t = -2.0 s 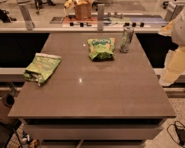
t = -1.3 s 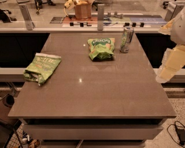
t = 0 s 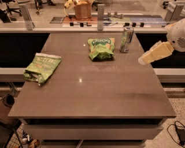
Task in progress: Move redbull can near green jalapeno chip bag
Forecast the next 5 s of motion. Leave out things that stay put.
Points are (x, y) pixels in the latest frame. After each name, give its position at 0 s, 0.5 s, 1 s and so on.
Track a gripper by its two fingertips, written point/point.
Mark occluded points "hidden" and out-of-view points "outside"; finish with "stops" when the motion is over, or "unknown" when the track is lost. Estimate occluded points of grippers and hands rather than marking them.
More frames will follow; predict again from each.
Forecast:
Red Bull can: (127, 40) (127, 40) (127, 40) (127, 40) (127, 40) (127, 40) (127, 40) (127, 40) (127, 40) (125, 40) (122, 40)
robot gripper with yellow fingers: (140, 62)/(165, 27) (132, 55)/(161, 28) (127, 51)/(156, 29) (123, 47)/(152, 29) (120, 45)/(148, 28) (117, 43)/(144, 27) (116, 41)/(141, 26) (114, 42)/(139, 28) (113, 42)/(136, 30) (112, 40)/(132, 31) (113, 37)/(126, 31)

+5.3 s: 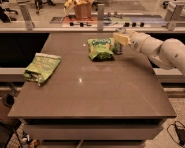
Red Bull can: (119, 41) (119, 41) (119, 41) (120, 37) (121, 34) (119, 30) (114, 28) (106, 31) (96, 35) (86, 41) (80, 49)
robot gripper with yellow fingers: (114, 35)/(122, 31) (113, 35)/(122, 31) (113, 35)/(122, 31) (114, 31)/(123, 27) (115, 27)/(125, 23) (112, 24)/(122, 20) (107, 22)/(117, 17) (99, 26)/(109, 20) (88, 30)/(99, 24) (78, 36)/(89, 29) (70, 44)/(82, 37)

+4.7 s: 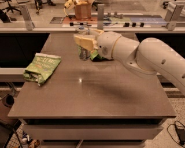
Red Bull can: (83, 43) (78, 52) (75, 58) (73, 60) (71, 60) (70, 59) (69, 58) (66, 60) (64, 61) (61, 63) (60, 63)
robot gripper with yellow fingers: (74, 38)/(86, 31) (68, 47)/(80, 40) (65, 54)/(76, 47) (63, 56)/(74, 48) (61, 57)/(72, 49) (60, 56)/(71, 48) (60, 55)/(71, 47) (57, 56)/(68, 48) (54, 58)/(65, 49) (51, 59)/(62, 51) (50, 61)/(61, 52)

